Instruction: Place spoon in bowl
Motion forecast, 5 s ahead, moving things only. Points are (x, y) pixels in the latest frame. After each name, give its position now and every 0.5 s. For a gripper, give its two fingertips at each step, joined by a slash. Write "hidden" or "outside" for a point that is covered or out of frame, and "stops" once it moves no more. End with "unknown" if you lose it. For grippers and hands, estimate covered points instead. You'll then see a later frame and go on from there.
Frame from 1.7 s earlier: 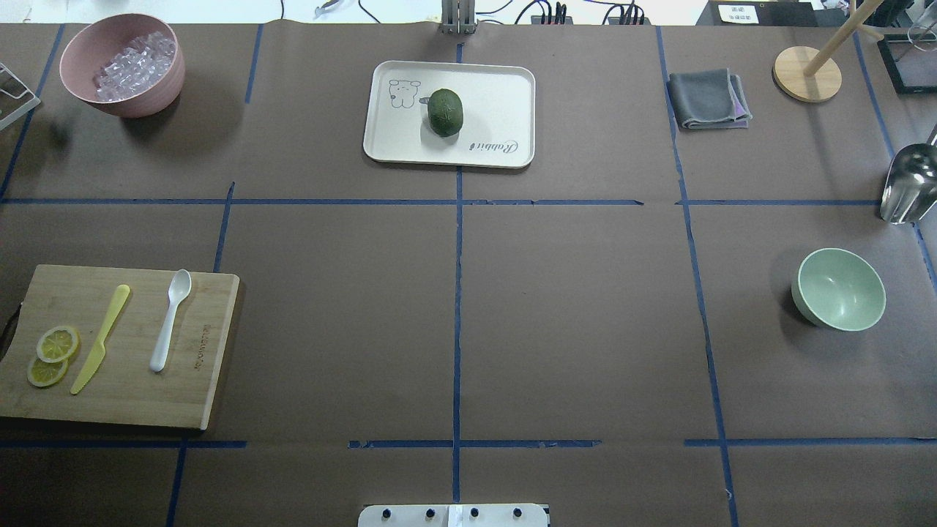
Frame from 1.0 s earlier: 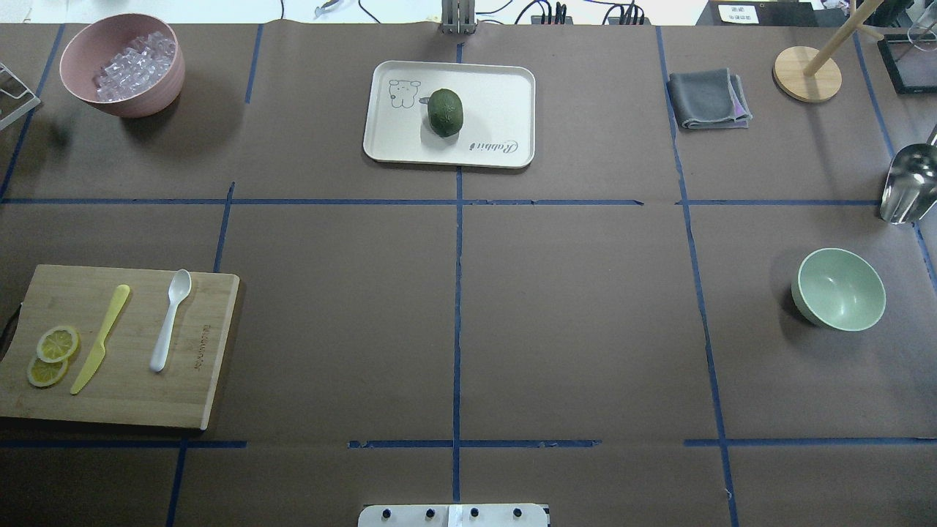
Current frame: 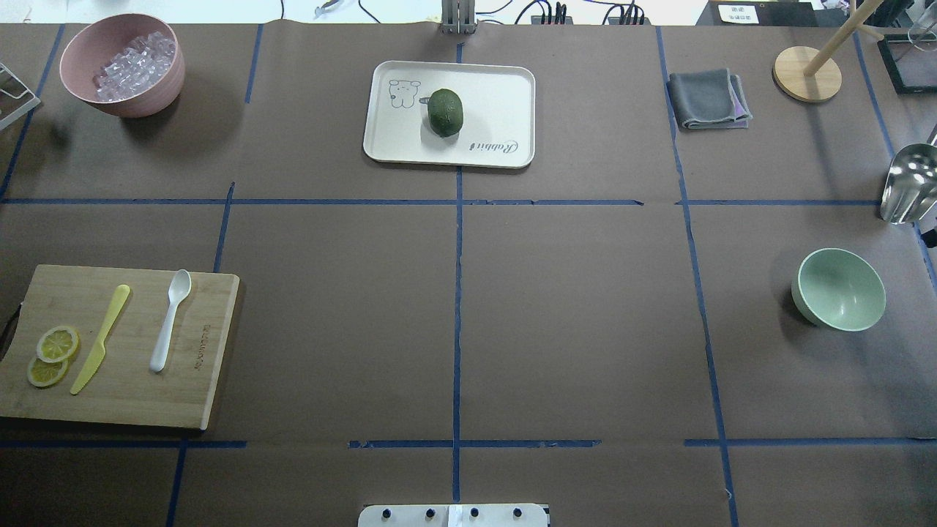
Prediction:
light green bowl: (839, 288) (839, 288) (839, 288) (831, 287) (780, 278) (608, 272) (472, 274) (457, 272) stops
robot's left gripper: outside outside outside outside outside outside outside outside outside outside (80, 286)/(134, 292)
robot's right gripper: (924, 244)/outside (865, 266)/(917, 267) (857, 284)/(904, 286) (863, 290)/(877, 291) (809, 282)/(811, 282) (624, 287)/(626, 287) (514, 290)/(517, 291) (495, 291)/(498, 293) (481, 285)/(508, 298) (542, 236)/(594, 266) (650, 233)/(705, 256)

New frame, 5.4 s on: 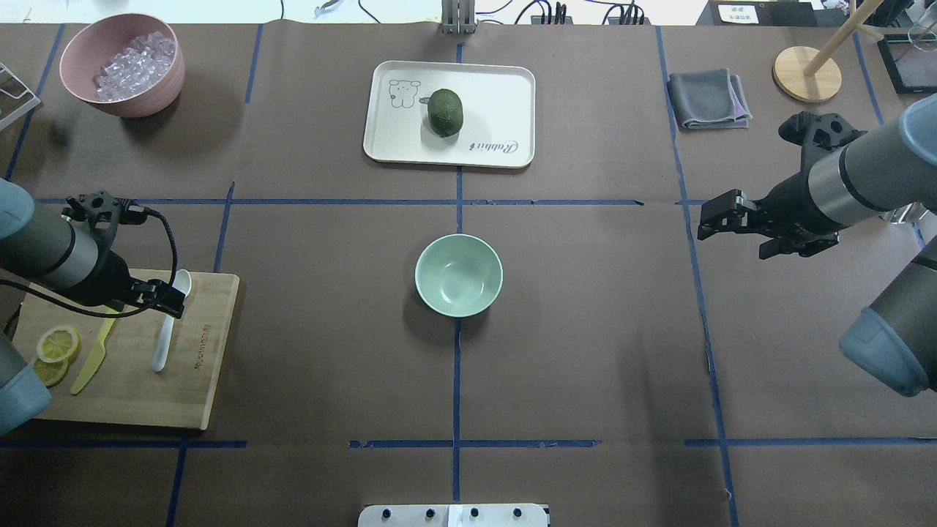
white plastic spoon: (170, 319) (170, 319) (170, 319) (170, 319) (171, 318) (211, 303) (321, 294) (419, 302) (435, 300) (451, 297) (458, 297)
robot's left gripper: (125, 305)/(179, 312) (142, 315)/(193, 323) (147, 315)/(189, 321) (156, 315)/(188, 320) (170, 317)/(179, 319) (209, 298)/(218, 299) (320, 296)/(330, 296) (427, 297)/(437, 297) (452, 287)/(462, 287) (452, 285)/(462, 285) (441, 283)/(472, 285)
robot's right gripper: (699, 235)/(755, 252) (716, 238)/(773, 253) (718, 238)/(775, 253) (718, 239)/(774, 254) (718, 239)/(775, 254) (725, 238)/(782, 253) (749, 235)/(807, 249) (756, 235)/(815, 249) stops

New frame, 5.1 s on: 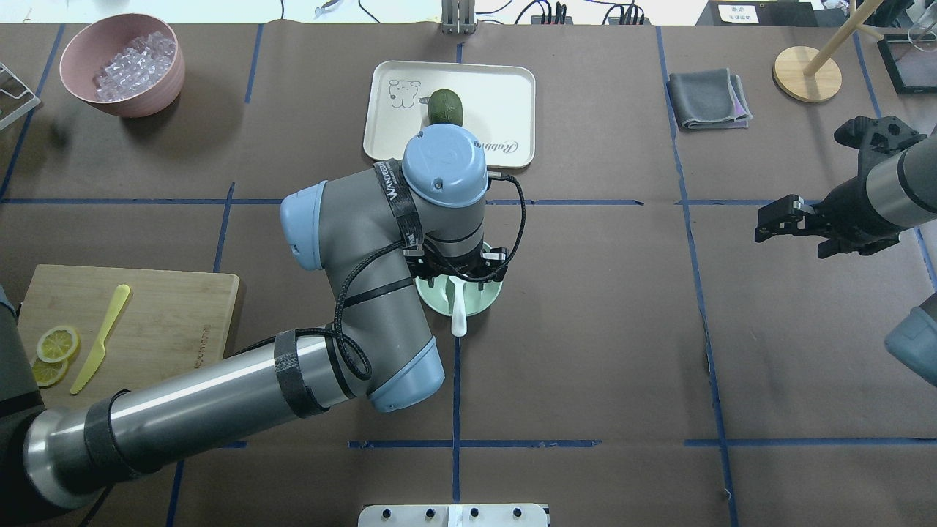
robot's left gripper: (437, 281)/(476, 283) (363, 251)/(413, 256) (178, 229)/(228, 245) outside outside outside outside outside outside outside outside
robot's right gripper: (758, 237)/(816, 251) (779, 236)/(838, 246) (868, 227)/(926, 226) outside outside outside stops

